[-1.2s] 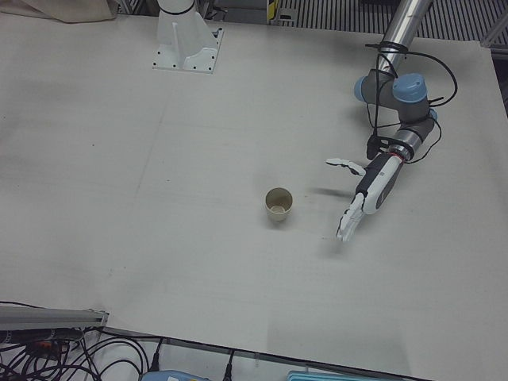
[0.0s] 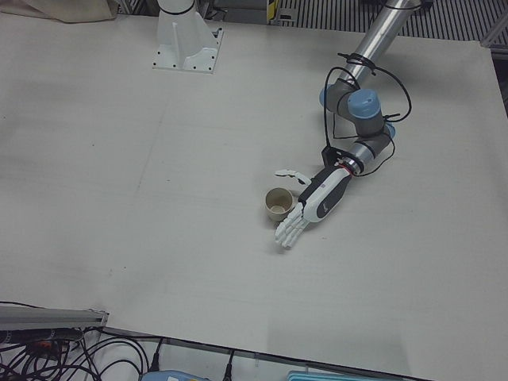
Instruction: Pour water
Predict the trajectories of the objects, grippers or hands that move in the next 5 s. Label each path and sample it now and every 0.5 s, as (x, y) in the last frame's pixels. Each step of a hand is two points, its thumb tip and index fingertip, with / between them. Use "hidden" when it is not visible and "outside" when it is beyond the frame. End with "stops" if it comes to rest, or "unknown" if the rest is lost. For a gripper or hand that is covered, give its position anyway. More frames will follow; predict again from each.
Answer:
beige cup: (279, 204) (272, 204) (264, 203) (255, 198) (247, 194) (219, 185) (208, 181) (203, 179) (200, 180) stops
right robot hand: (275, 173)/(276, 237) (264, 183)/(259, 237) (254, 186)/(245, 231) (244, 180)/(235, 218) (234, 174)/(226, 204) (204, 163)/(194, 191) (193, 159)/(183, 187) (188, 156)/(177, 186) (185, 157)/(175, 186) (185, 159)/(175, 189) (184, 162)/(175, 191)

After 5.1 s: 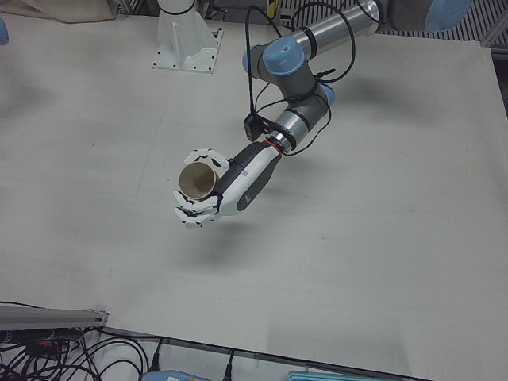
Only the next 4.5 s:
beige cup: (199, 183) (192, 177) (173, 165) (149, 151) (147, 150) (148, 149) (202, 164) (287, 193) (341, 208) (364, 211)
right robot hand: (184, 162)/(175, 191) (178, 156)/(167, 184) (161, 144)/(147, 171) (139, 131)/(123, 157) (137, 129)/(121, 155) (138, 128)/(122, 155) (188, 141)/(175, 171) (273, 173)/(266, 200) (328, 190)/(324, 215) (351, 195)/(348, 219)

